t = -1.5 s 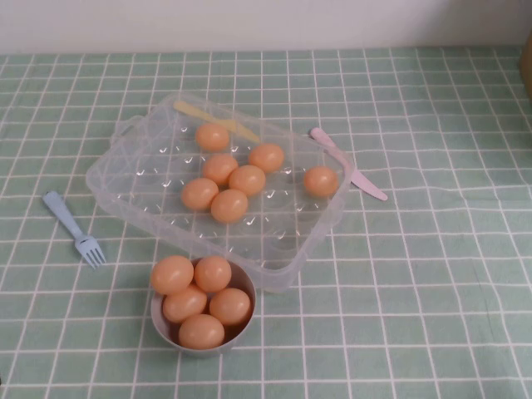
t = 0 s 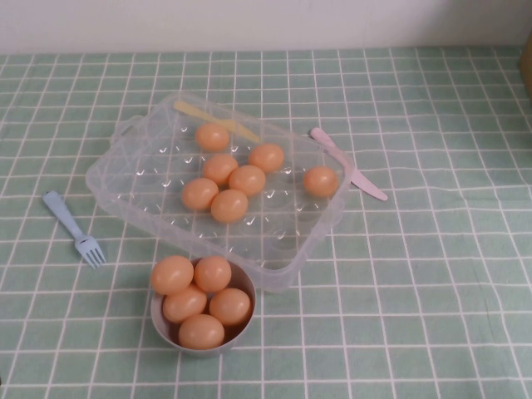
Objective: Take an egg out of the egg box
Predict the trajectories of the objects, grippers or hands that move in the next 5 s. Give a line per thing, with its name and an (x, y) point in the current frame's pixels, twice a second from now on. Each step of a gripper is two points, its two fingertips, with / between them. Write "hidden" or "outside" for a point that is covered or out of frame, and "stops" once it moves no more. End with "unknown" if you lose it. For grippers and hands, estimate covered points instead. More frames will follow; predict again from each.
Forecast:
robot's right gripper: outside outside outside (515, 317)/(515, 317) (422, 263)/(422, 263) (312, 213)/(318, 207) (296, 193)/(326, 174) (300, 191)/(329, 172) (298, 193)/(326, 174) (306, 186)/(334, 167) (305, 189)/(332, 170)

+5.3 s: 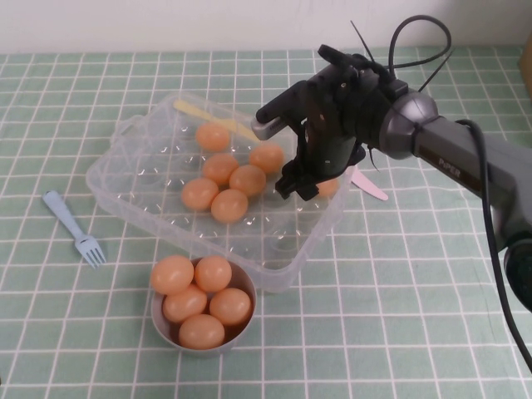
brown egg: (321, 181) (318, 181) (317, 181) (309, 161) (267, 199) hidden hidden hidden hidden (172, 313) (172, 313)
robot's right gripper: (305, 192)/(332, 172) (302, 189)/(328, 170) (304, 187)/(326, 171) (295, 165)/(320, 150) (246, 205)/(275, 187) (194, 312)/(220, 284) (185, 320)/(210, 295) (181, 321)/(206, 296) (180, 322)/(207, 295) (182, 329)/(213, 297) (190, 306)/(220, 275)

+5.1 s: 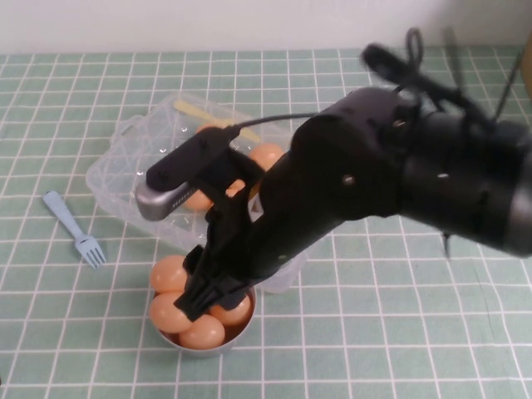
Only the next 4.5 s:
robot's right gripper: (195, 294)/(220, 268) (287, 301)/(288, 301) (457, 385)/(457, 385) (479, 376)/(479, 376) outside outside outside outside stops

